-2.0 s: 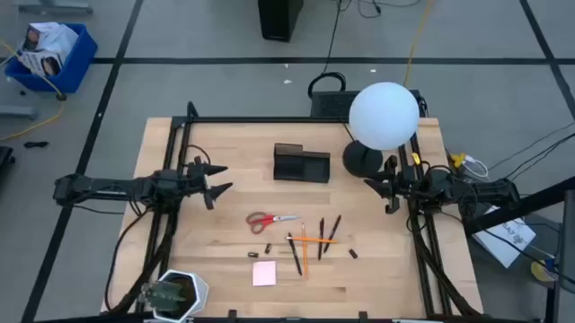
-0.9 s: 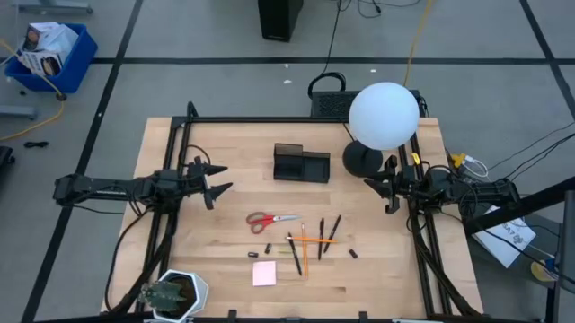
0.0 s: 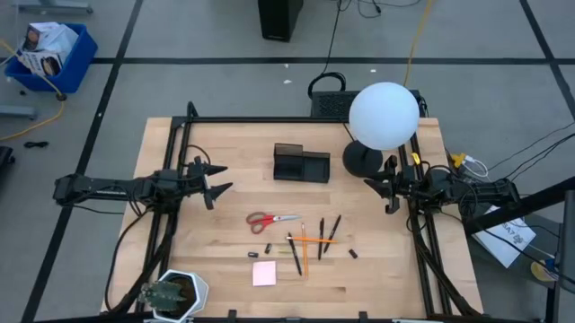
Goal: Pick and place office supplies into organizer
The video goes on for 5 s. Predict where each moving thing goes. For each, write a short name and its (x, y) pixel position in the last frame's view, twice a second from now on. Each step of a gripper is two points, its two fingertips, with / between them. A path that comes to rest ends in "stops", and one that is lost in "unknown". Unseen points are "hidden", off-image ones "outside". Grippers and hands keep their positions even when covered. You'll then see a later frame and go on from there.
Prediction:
robot's right gripper: (364, 180)/(364, 176) (364, 180)/(364, 176) (364, 180)/(364, 176) (364, 180)/(364, 176) (374, 172)/(374, 168) (368, 174)/(368, 170) (354, 196)/(353, 193) (341, 229)/(341, 227) (332, 251)/(332, 251) (327, 275)/(327, 274) (334, 263)/(334, 263)

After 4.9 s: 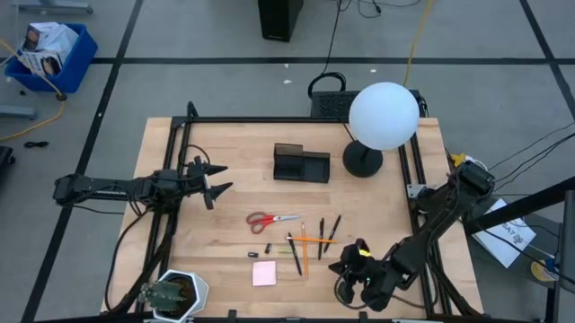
orange pencil: (312, 240) (312, 240) (312, 240) (312, 240) (312, 240) (312, 240) (312, 240) (304, 238) (294, 237) (285, 235) (285, 235)
robot's right gripper: (330, 267)/(330, 267) (357, 264)/(357, 264) (355, 264)/(355, 264) (356, 256)/(363, 251) (352, 253)/(359, 247) (353, 252)/(360, 248) (353, 248)/(356, 247) (356, 250)/(356, 249) (339, 238)/(339, 238) (318, 229)/(319, 229) (304, 234)/(304, 234)

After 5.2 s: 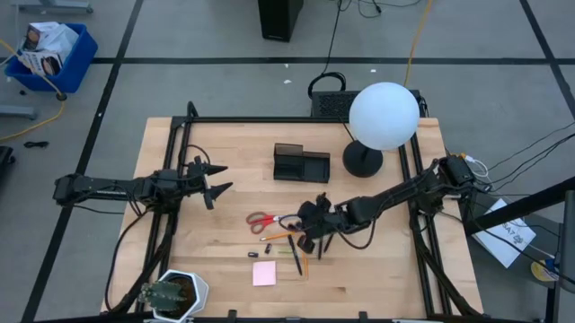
robot's right gripper: (296, 222)/(296, 222) (293, 188)/(293, 188) (290, 169)/(290, 169) (287, 169)/(288, 169) (288, 167)/(288, 166) (287, 167)/(289, 165) (280, 199)/(281, 196) (287, 235)/(286, 224) (296, 236)/(296, 225) (297, 237)/(296, 227) (297, 233)/(296, 231)

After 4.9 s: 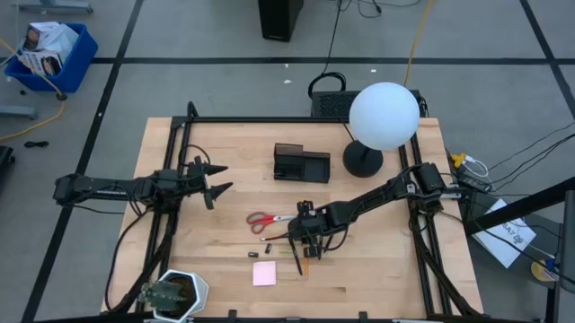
orange pencil: (285, 235) (282, 231) (279, 228) (269, 214) (260, 202) (255, 191) (251, 185) stops
robot's left gripper: (228, 169)/(233, 183) (228, 169)/(233, 183) (228, 166)/(233, 181) (228, 165)/(232, 180) (232, 179)/(230, 193) (232, 177)/(230, 190) (236, 174)/(235, 186) (241, 172)/(240, 184) (244, 175)/(244, 182) stops
robot's right gripper: (297, 234)/(296, 230) (295, 231)/(295, 230) (290, 228)/(290, 227) (276, 222)/(276, 221) (271, 206)/(272, 205) (264, 196)/(264, 194) (262, 190)/(262, 189) (262, 190)/(262, 189) (261, 191)/(262, 190) (261, 192)/(261, 191) (259, 200)/(261, 196)

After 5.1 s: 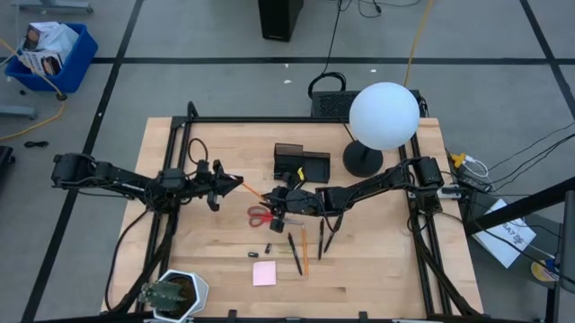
orange pencil: (251, 188) (252, 187) (257, 178) (264, 161) (271, 148) (277, 151) (282, 153) stops
robot's left gripper: (244, 179)/(244, 180) (243, 177)/(243, 178) (249, 169)/(249, 170) (266, 158)/(266, 159) (268, 139)/(268, 140) (270, 138)/(271, 139) (283, 142)/(283, 143) (285, 145)/(285, 145) (283, 147)/(285, 150) (278, 161)/(282, 173) (282, 178)/(284, 191)
robot's right gripper: (260, 203)/(262, 197) (271, 217)/(273, 208) (280, 246)/(281, 237) (285, 254)/(286, 244) (285, 255)/(286, 245) (284, 253)/(286, 244) (285, 251)/(287, 241) (285, 249)/(286, 240) (288, 248)/(290, 238) (297, 247)/(298, 238) (310, 240)/(312, 231)

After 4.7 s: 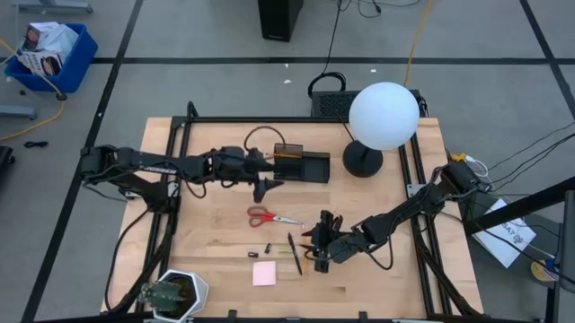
robot's left gripper: (280, 170)/(283, 183) (283, 180)/(285, 193) (284, 187)/(285, 199) (280, 202)/(280, 214) (275, 215)/(276, 226) (270, 212)/(273, 221) (267, 215)/(270, 223) (261, 216)/(264, 225) (252, 219)/(255, 229) stops
robot's right gripper: (301, 245)/(302, 236) (318, 236)/(320, 228) (328, 231)/(329, 222) (325, 232)/(326, 224) (324, 232)/(325, 224) (317, 243)/(316, 234) (302, 245)/(300, 236) (282, 247)/(280, 239) (277, 249)/(273, 240) (274, 251)/(270, 243) (270, 252)/(266, 244)

